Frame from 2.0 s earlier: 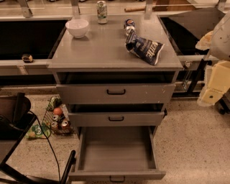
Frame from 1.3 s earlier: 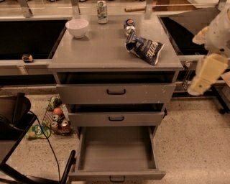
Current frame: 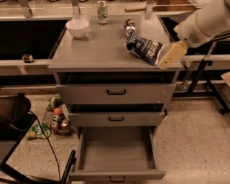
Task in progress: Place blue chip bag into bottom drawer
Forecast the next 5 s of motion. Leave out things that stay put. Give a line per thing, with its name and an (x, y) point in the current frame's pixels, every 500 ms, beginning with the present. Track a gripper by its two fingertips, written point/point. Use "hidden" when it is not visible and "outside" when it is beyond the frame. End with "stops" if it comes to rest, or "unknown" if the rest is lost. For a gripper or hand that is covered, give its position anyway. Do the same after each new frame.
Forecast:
blue chip bag: (144, 49) (144, 49) (144, 49) (143, 49) (141, 50) (139, 51) (141, 50) (143, 42) (142, 41) (139, 45) (135, 49)
robot gripper: (160, 67)/(160, 61) (149, 60)/(149, 54) (139, 57)/(141, 50) (133, 55)/(135, 48) (132, 55)/(134, 49) (131, 55)/(133, 50) (136, 51)/(138, 47) (140, 43)/(141, 39) (138, 43)/(140, 39) (137, 46)/(140, 40) (134, 50)/(137, 43)

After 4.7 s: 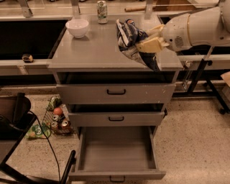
blue chip bag: (138, 46) (133, 50) (132, 68) (133, 91) (137, 107) (136, 108) (134, 119) (130, 132) (125, 141) (123, 144) (120, 148)
robot gripper: (137, 47)/(140, 41) (133, 51)/(136, 44) (130, 68)/(133, 60) (130, 91)/(133, 83) (134, 107)/(136, 100) (133, 108)/(135, 100) (130, 118)/(132, 112) (126, 132)/(128, 126) (122, 141)/(124, 136) (119, 144)/(121, 140) (117, 148)/(119, 144)

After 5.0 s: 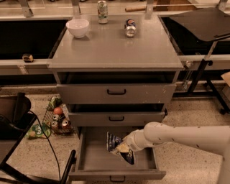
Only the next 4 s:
blue chip bag: (120, 148) (119, 148) (118, 149) (118, 150) (118, 151) (118, 152) (119, 152) (118, 152) (116, 152)
robot gripper: (117, 148)/(119, 144) (116, 149)/(118, 145) (115, 149)/(117, 145) (115, 150)/(117, 146) (115, 151)/(117, 148) (116, 152)/(118, 148) (116, 151)/(118, 148) (116, 153)/(118, 148) (115, 157)/(117, 147)

